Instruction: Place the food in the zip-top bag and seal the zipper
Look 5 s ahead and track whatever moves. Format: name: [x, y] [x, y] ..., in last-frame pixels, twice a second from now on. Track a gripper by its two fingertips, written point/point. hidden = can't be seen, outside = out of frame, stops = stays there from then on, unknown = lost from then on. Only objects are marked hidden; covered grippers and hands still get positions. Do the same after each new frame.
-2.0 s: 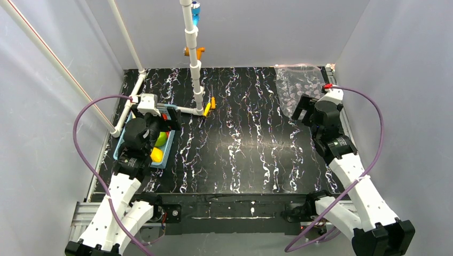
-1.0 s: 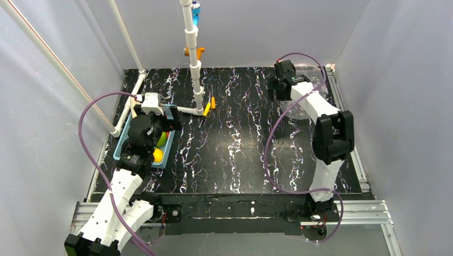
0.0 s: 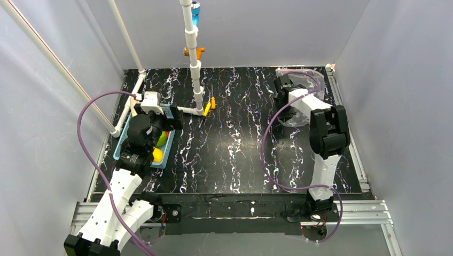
clear zip-top bag: [299, 96] [272, 115] [241, 135] [235, 142] [246, 140] [249, 141] [247, 143] [251, 146] [258, 151] stops
robot's left gripper: [159, 108]/[181, 110] [161, 108]/[182, 111] [163, 117]/[184, 117] [185, 134]/[201, 132] [197, 144]/[211, 142] [206, 127]/[224, 131] [213, 122]/[230, 127] [224, 130]/[231, 132] [226, 129]/[226, 129] [222, 135]/[233, 136] [231, 134]/[231, 134]
robot's right gripper: [284, 120]/[285, 120] [263, 130]/[263, 130] [235, 174]/[236, 172] [243, 162]/[257, 161] [263, 146]/[275, 149] [246, 155]/[253, 154] [249, 164]/[255, 163] [248, 161]/[253, 161] [247, 152]/[256, 152] [250, 148]/[260, 148] [250, 150]/[261, 150]

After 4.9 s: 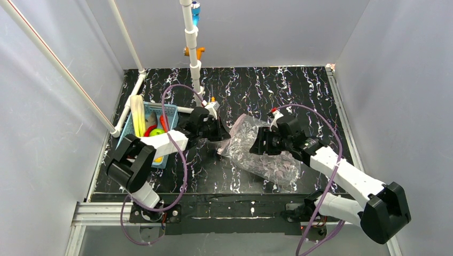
clear zip-top bag: [259, 151] [256, 139] [255, 141] [252, 143] [244, 140] [237, 137] [235, 135] [250, 125] [260, 114] [263, 113] [263, 116]
robot's left gripper: [230, 136]/[230, 136] [229, 129]/[229, 129] [226, 131]/[226, 131] [224, 131]/[225, 131] [198, 128]/[214, 132] [206, 129]/[216, 131] [216, 125]/[216, 125] [217, 124]/[228, 124] [168, 130]/[188, 130] [138, 126]/[158, 119] [127, 128]/[143, 121]
robot's right gripper: [250, 150]/[261, 150] [246, 109]/[267, 114] [230, 111]/[251, 110] [238, 120]/[238, 120] [230, 119]/[230, 119] [223, 118]/[223, 118] [225, 120]/[243, 114] [251, 113]/[251, 113] [261, 104]/[261, 104] [259, 105]/[259, 105] [257, 106]/[257, 106]

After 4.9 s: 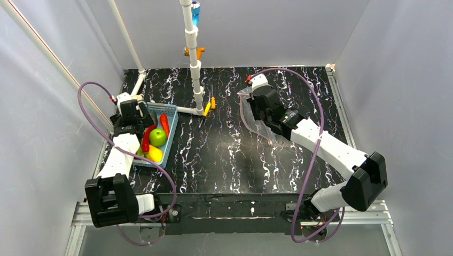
clear zip-top bag: [263, 116] [262, 117] [262, 117] [261, 117] [261, 117] [260, 117] [256, 116] [254, 116] [252, 117] [244, 116] [244, 114]
celery bunch: [137, 129] [137, 129] [139, 127] [135, 120] [137, 105] [196, 139] [223, 149] [222, 152] [227, 151] [226, 152] [234, 142]
robot's left gripper: [127, 128]/[145, 121] [133, 133]/[144, 128] [139, 129]/[142, 128] [130, 119]/[133, 118] [135, 109]/[138, 108] [205, 150]/[207, 150] [223, 147]/[225, 146] [220, 151]/[222, 151] [226, 148]/[228, 147] [224, 146]/[225, 144] [234, 139]/[236, 138]
robot's right gripper: [257, 106]/[257, 106] [256, 107]/[256, 107] [255, 107]/[255, 107] [255, 108]/[255, 108] [254, 109]/[254, 109] [255, 107]/[255, 107] [250, 106]/[250, 106] [248, 109]/[248, 109] [246, 106]/[246, 106] [242, 111]/[242, 111] [238, 116]/[238, 116]

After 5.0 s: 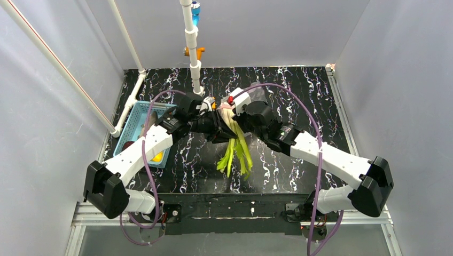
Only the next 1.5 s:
clear zip-top bag: [244, 113] [239, 120] [240, 122] [238, 119]
celery bunch: [234, 141] [227, 155] [229, 160] [233, 156]
robot's left gripper: [234, 140]/[236, 138] [227, 156]/[228, 155] [230, 158]/[232, 157] [233, 146]/[235, 144]

